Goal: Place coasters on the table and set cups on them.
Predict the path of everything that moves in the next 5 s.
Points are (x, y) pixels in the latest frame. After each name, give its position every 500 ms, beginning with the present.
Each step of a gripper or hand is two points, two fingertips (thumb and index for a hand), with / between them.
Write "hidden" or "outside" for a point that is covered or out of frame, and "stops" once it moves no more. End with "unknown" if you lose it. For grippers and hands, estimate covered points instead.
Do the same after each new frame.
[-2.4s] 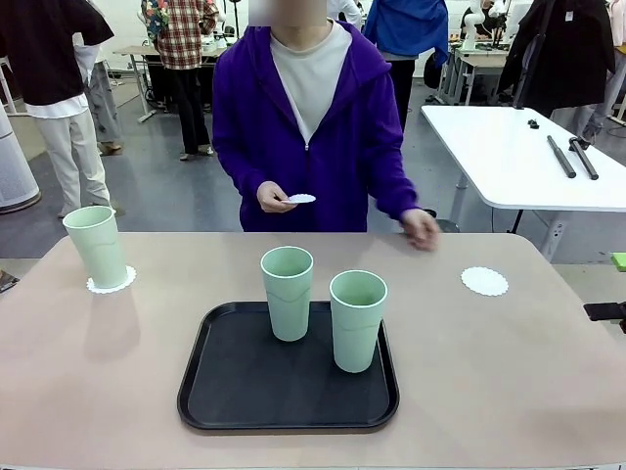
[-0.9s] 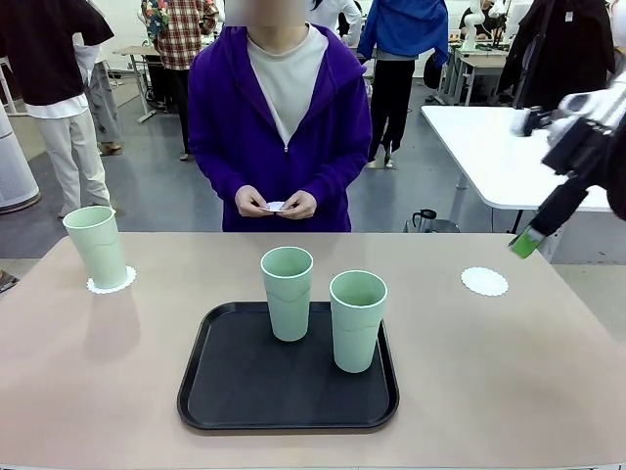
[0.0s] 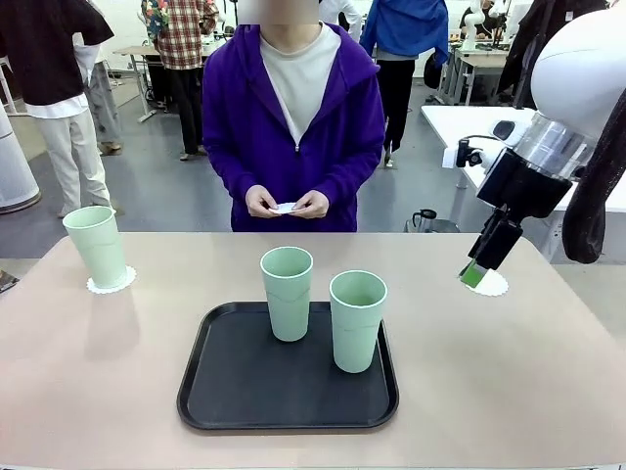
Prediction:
white scalloped coaster: (286, 208) (291, 203) (292, 201) stops
robot's right gripper: (475, 260)/(467, 282) (464, 256)/(459, 278) (419, 226)/(421, 250) (426, 269)/(444, 303) (428, 285)/(447, 321) (426, 280)/(444, 315) (408, 285)/(419, 320) (384, 298)/(398, 335) (385, 298)/(399, 335) (376, 299)/(387, 335) (361, 309)/(372, 342)

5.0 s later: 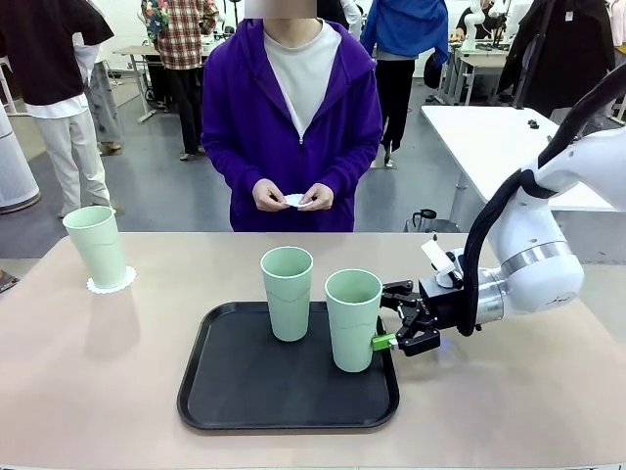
light green cup: (353, 319) (352, 321) (350, 323) (349, 324) (349, 324) (356, 311) (386, 250) (397, 187) (419, 172) (497, 171) (525, 178)
robot's right gripper: (361, 309)/(372, 342) (354, 315)/(366, 349) (346, 314)/(360, 348) (338, 317)/(355, 350) (329, 329)/(342, 353) (332, 321)/(346, 349) (366, 252)/(373, 281) (381, 182)/(381, 206) (391, 182)/(391, 203) (487, 174)/(486, 183) (511, 184)/(509, 194)

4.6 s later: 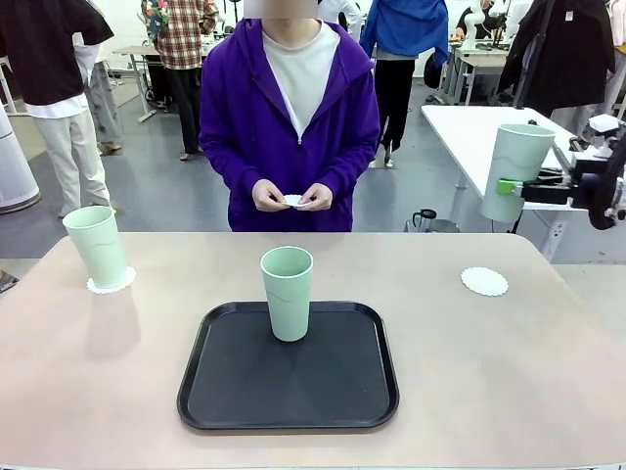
light green cup: (515, 171) (527, 180) (518, 199) (509, 219) (501, 234) (497, 242) (494, 247) stops
robot's right gripper: (497, 177)/(496, 186) (510, 184)/(509, 195) (510, 185)/(508, 196) (498, 208)/(496, 221) (488, 236)/(486, 251) (481, 244)/(480, 259) (480, 246)/(479, 262) (482, 248)/(481, 265) (488, 255)/(488, 274) (508, 254)/(505, 273) (543, 247)/(534, 264)

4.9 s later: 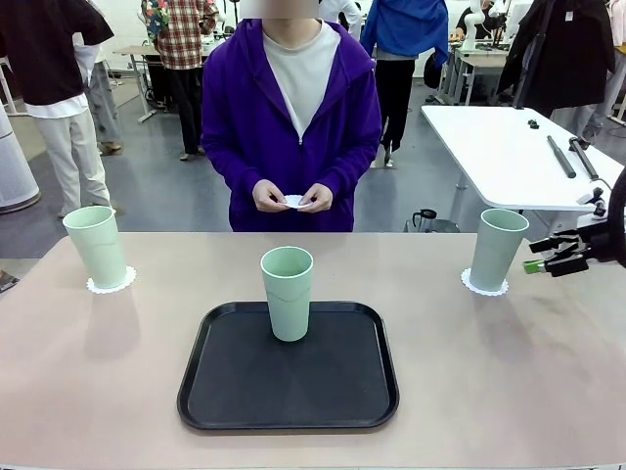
white scalloped coaster: (295, 202) (296, 200) (294, 200) (294, 200) (294, 200) (295, 199) (295, 199) (295, 198) (295, 198) (294, 199) (296, 219)
hand on the right: (300, 203)/(298, 209) (301, 202)/(298, 208) (300, 201)/(297, 208) (300, 201)/(297, 208) (300, 201)/(297, 208) (300, 200)/(297, 207) (300, 200)/(297, 207) (300, 199)/(297, 205) (300, 199)/(297, 205) (303, 200)/(299, 206) (306, 215)/(306, 222)
robot's right gripper: (532, 250)/(526, 268) (569, 209)/(549, 222) (561, 184)/(532, 191) (566, 194)/(534, 204) (566, 192)/(535, 202) (567, 195)/(536, 204) (588, 252)/(578, 226) (609, 252)/outside (603, 274)/(622, 231) stops

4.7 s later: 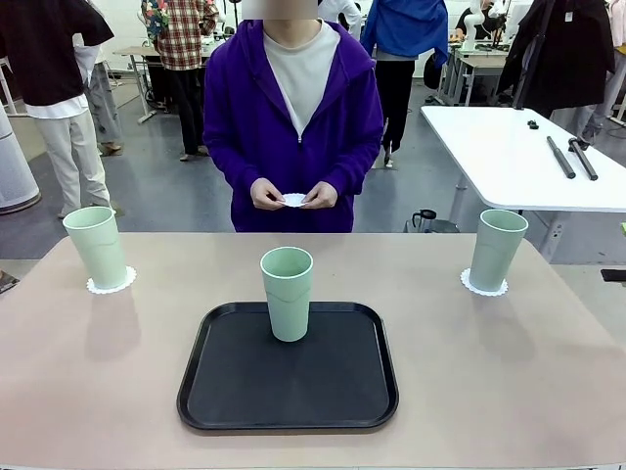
white scalloped coaster: (293, 200) (297, 232) (301, 265) (302, 272) stops
hand on the left: (283, 200)/(285, 206) (284, 196)/(286, 201) (284, 193)/(288, 197) (285, 193)/(288, 195) (286, 194)/(288, 193) (286, 195)/(288, 191) (287, 196)/(288, 192) (289, 219)/(290, 220) outside outside outside
hand on the right: (304, 201)/(301, 207) (308, 224)/(309, 232) (311, 248)/(317, 257) outside outside outside outside outside outside outside outside
robot's right gripper: (605, 274)/(623, 231) (604, 274)/(623, 231) (604, 274)/(623, 231) (604, 274)/(623, 231) (604, 274)/(623, 231) (589, 256)/(602, 218) (498, 208)/(487, 203) (408, 242)/(395, 267) (388, 270)/(377, 299) (390, 265)/(379, 294) (357, 257)/(350, 288)

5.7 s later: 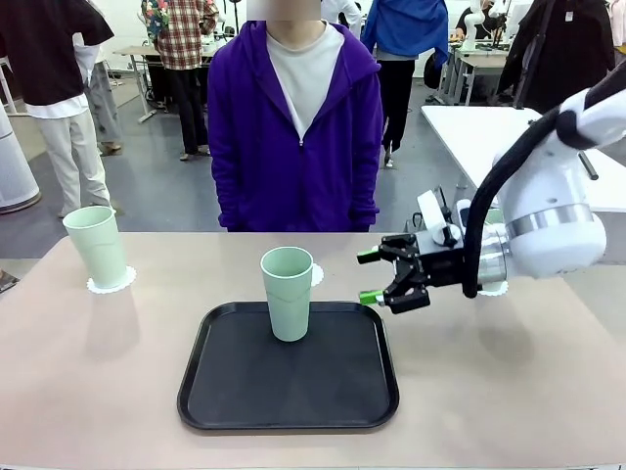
robot's right gripper: (357, 260)/(359, 296) (342, 277)/(343, 313) (330, 283)/(330, 317) (331, 280)/(331, 313) (326, 273)/(323, 302) (315, 283)/(311, 312) (310, 283)/(306, 311) (302, 291)/(299, 318) (292, 293)/(289, 320) (278, 294)/(276, 321) (269, 296)/(268, 324)

